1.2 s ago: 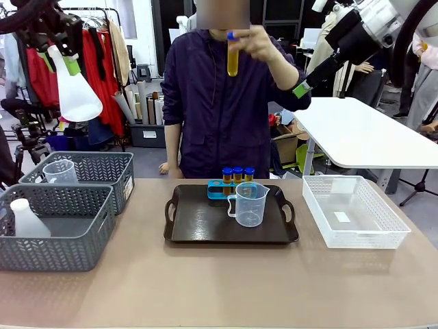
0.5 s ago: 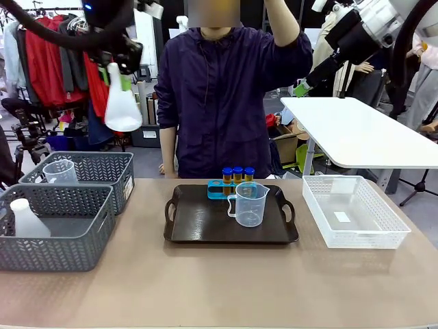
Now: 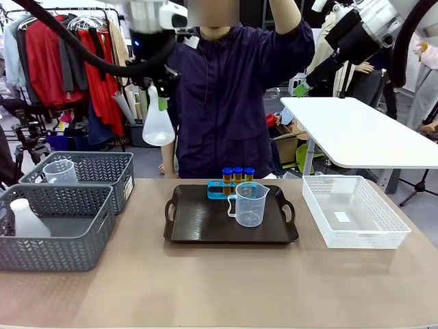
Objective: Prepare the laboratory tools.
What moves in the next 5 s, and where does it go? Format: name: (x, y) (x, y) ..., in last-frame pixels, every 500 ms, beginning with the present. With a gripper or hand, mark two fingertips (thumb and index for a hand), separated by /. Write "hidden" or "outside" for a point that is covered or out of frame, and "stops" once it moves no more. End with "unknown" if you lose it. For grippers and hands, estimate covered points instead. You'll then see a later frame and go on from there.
translucent white conical flask: (157, 118) (179, 145) (191, 171) (194, 187) (192, 186) (185, 178) (188, 180) (186, 186) (194, 193) (202, 200) (205, 203)
blue-capped test tube with yellow liquid: hidden hidden (227, 48) (215, 130) (216, 172) (216, 182) stops
hand on the left: (177, 180)/(172, 186) (177, 180)/(172, 186) (178, 180)/(172, 186) (181, 180)/(174, 186) (182, 180)/(176, 186) outside (205, 175)/(199, 180) (207, 177)/(201, 183) outside outside outside
hand on the right: outside outside (231, 38)/(227, 26) (218, 119)/(216, 112) (218, 162)/(211, 162) (223, 160)/(214, 159) (285, 158)/(290, 162) (285, 177)/(292, 181) outside outside outside
robot's left gripper: (163, 110)/(152, 105) (183, 136)/(172, 131) (197, 162)/(186, 157) (199, 179)/(189, 175) (197, 178)/(186, 174) (191, 170)/(180, 166) (193, 172)/(182, 168) (192, 177)/(181, 173) (203, 186)/(193, 182) (209, 193)/(200, 188) (213, 197)/(203, 192)

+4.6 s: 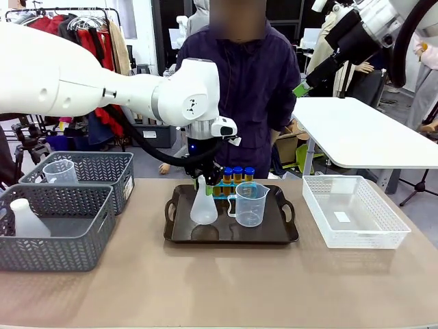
hand on the right: outside outside outside outside outside outside outside (268, 180)/(274, 186) (262, 180)/(268, 186) stops
robot's left gripper: (210, 194)/(201, 190) (213, 198)/(203, 193) (212, 199)/(202, 194) (216, 199)/(199, 189) (219, 194)/(197, 183) (218, 192)/(197, 181) (219, 193)/(197, 181) (219, 192)/(197, 181) (218, 172)/(198, 160) (206, 124)/(185, 115) (194, 89)/(174, 83)

